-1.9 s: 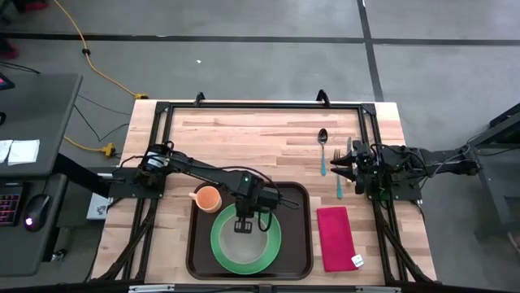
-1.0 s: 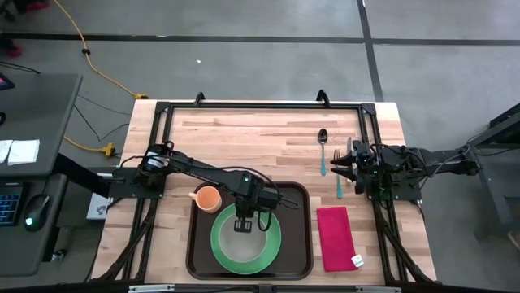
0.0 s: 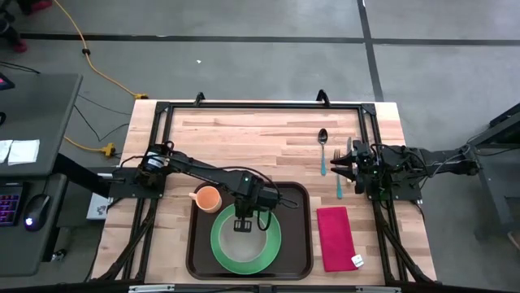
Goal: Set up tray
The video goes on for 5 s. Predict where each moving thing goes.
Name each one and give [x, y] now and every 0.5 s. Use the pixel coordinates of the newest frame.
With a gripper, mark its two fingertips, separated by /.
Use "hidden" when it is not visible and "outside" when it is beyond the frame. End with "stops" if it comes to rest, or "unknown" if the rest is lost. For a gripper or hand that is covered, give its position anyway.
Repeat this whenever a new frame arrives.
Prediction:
robot's left gripper: [245, 211]/[245, 214] [245, 206]/[245, 209] [250, 194]/[249, 198] [254, 188]/[254, 192] [253, 191]/[253, 194] [253, 185]/[253, 189] [246, 172]/[246, 176] [238, 165]/[238, 170] [222, 160]/[222, 165] [218, 163]/[218, 168] [212, 168]/[212, 172]

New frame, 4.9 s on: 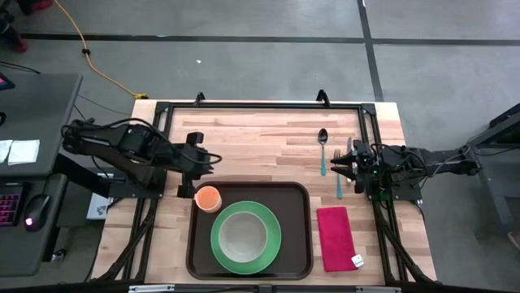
robot's left gripper: [213, 168]/[213, 172] [210, 171]/[209, 175] [208, 169]/[208, 173] [207, 177]/[207, 180] [203, 177]/[203, 180] [203, 177]/[203, 181] [201, 177]/[200, 181] [198, 177]/[197, 180] [196, 176]/[195, 180] [193, 174]/[193, 178] [192, 175]/[191, 178]
robot's right gripper: [330, 168]/[330, 162] [330, 168]/[330, 162] [330, 168]/[330, 163] [330, 168]/[330, 163] [330, 168]/[330, 162] [330, 168]/[330, 162] [330, 166]/[330, 161] [330, 166]/[330, 161] [330, 169]/[330, 165] [328, 173]/[327, 168] [322, 182]/[321, 179]

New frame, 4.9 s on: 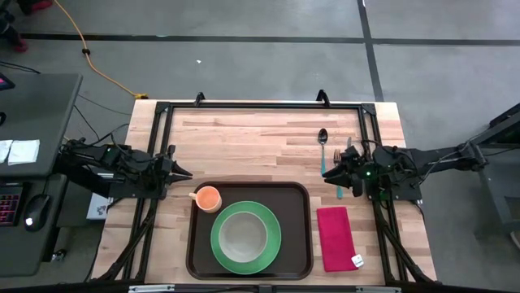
robot's right gripper: [323, 180]/[322, 176] [321, 190]/[320, 187] [325, 212]/[324, 210] [327, 232]/[329, 230] [324, 239]/[328, 239] [323, 240]/[327, 239] [320, 237]/[324, 237] [325, 229]/[330, 228] [329, 225]/[335, 223] [323, 233]/[330, 230] [322, 232]/[328, 229]

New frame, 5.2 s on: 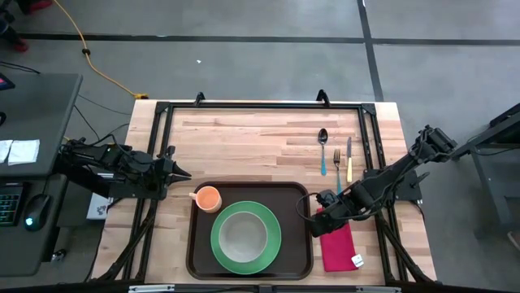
pink cloth napkin: [336, 238] [336, 238] [336, 238] [336, 238] [336, 238] [336, 238] [337, 238] [336, 238] [323, 235] [313, 234] [305, 235]
robot's right gripper: [320, 230]/[326, 227] [322, 235]/[328, 232] [316, 235]/[322, 232] [317, 231]/[323, 228] [318, 230]/[324, 228] [321, 226]/[323, 225] [324, 226]/[324, 226] [324, 227]/[324, 227] [313, 223]/[313, 223] [300, 223]/[300, 223] [293, 224]/[293, 224]

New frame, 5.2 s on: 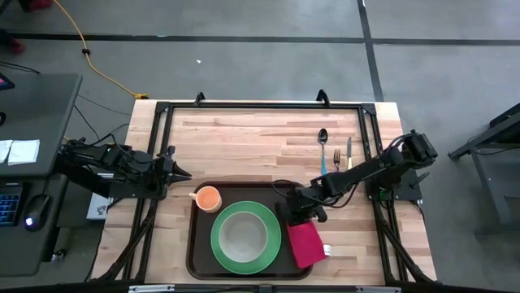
pink cloth napkin: [303, 235] [300, 233] [297, 230] [297, 231] [297, 229] [296, 228] stops
robot's right gripper: [288, 226]/[288, 226] [285, 217]/[285, 217] [282, 220]/[282, 220] [285, 219]/[285, 219] [284, 218]/[284, 218] [283, 217]/[283, 217] [282, 216]/[282, 216] [282, 216]/[282, 216] [281, 216]/[281, 216] [277, 215]/[282, 217] [271, 216]/[275, 218]

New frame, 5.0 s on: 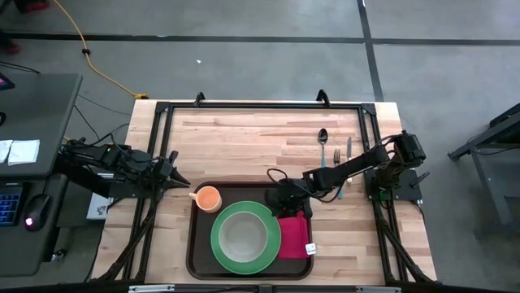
robot's right gripper: [271, 216]/[275, 218] [273, 221]/[277, 222] [280, 214]/[284, 216] [314, 195]/[319, 196] [328, 175]/[333, 176] [332, 166]/[337, 166] [337, 160]/[341, 160] [337, 165]/[342, 164] [337, 166]/[341, 165] [338, 170]/[342, 169] [345, 164]/[348, 164]

